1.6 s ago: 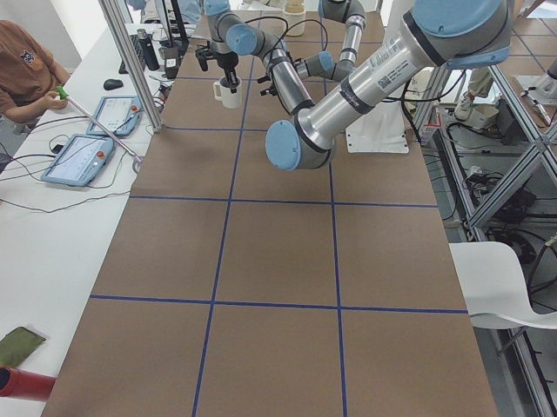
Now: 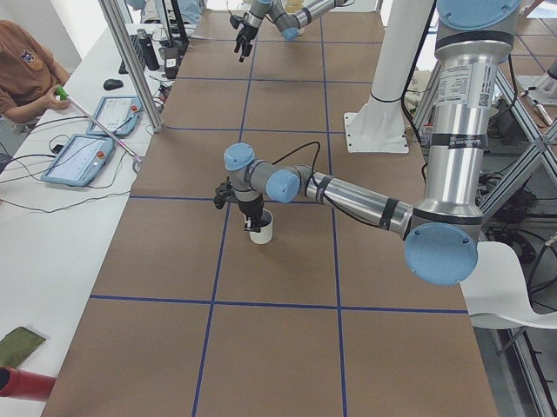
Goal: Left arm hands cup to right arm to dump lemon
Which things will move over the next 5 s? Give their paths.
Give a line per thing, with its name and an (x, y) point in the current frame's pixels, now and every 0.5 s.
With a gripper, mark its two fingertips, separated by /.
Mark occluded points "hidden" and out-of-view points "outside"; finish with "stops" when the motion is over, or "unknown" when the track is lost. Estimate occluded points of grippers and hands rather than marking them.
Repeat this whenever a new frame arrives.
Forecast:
robot's left gripper: (258, 230)/(258, 229) (263, 237)/(263, 236) (264, 238)/(265, 235) (254, 238)/(258, 218) (236, 246)/(243, 222) (229, 268)/(235, 241) (237, 286)/(240, 256) (239, 290)/(242, 260) (239, 296)/(243, 265) (242, 296)/(245, 265) (247, 294)/(249, 263)
robot's right gripper: (242, 62)/(237, 54) (247, 46)/(242, 38) (253, 43)/(248, 36) (257, 34)/(254, 28) (264, 28)/(262, 22) (275, 14)/(271, 7) (285, 8)/(282, 1) stops

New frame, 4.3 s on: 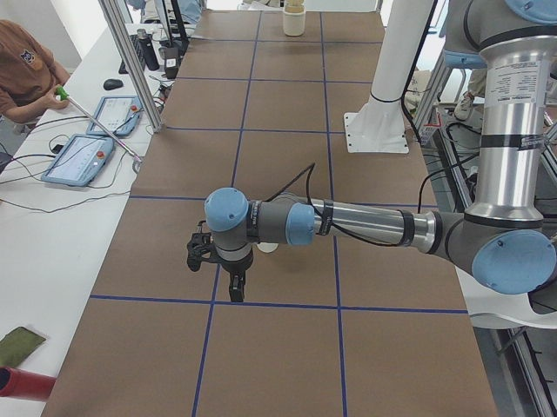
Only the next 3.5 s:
robot's left gripper: (241, 296)/(244, 265) (243, 296)/(246, 265) (254, 290)/(255, 259) (254, 293)/(256, 262) (258, 294)/(259, 262) (262, 294)/(264, 262) stops

